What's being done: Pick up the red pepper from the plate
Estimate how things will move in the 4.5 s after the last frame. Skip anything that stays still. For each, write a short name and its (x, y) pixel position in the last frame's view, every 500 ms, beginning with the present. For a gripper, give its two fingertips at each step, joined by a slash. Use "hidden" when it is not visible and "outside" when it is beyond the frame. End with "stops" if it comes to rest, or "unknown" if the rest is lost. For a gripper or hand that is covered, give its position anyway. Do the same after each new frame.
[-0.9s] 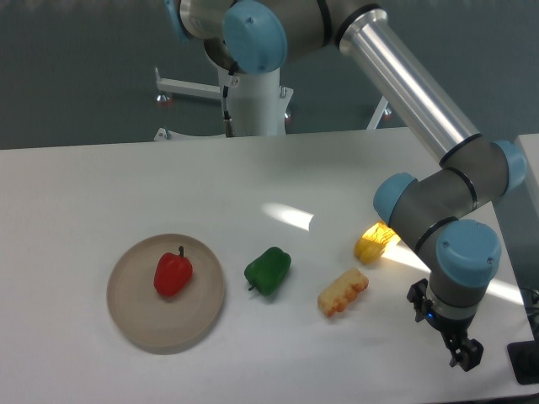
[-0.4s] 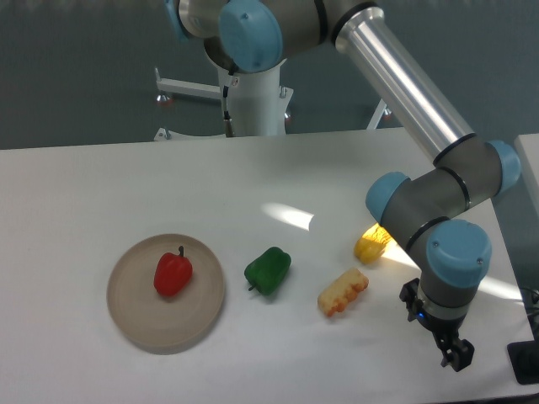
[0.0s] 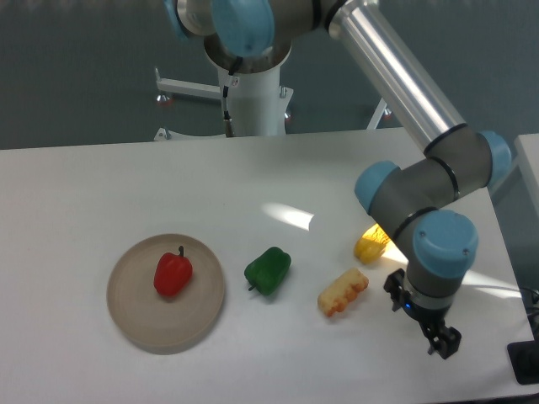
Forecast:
gripper: (436, 351)/(402, 311) (392, 319)/(355, 284) (296, 283)/(253, 258) (231, 263)/(187, 243) (204, 268)/(162, 250) (197, 274)/(155, 255) (197, 278)/(157, 259) (194, 281)/(154, 262) (186, 279)/(159, 266) (183, 277)/(162, 267)

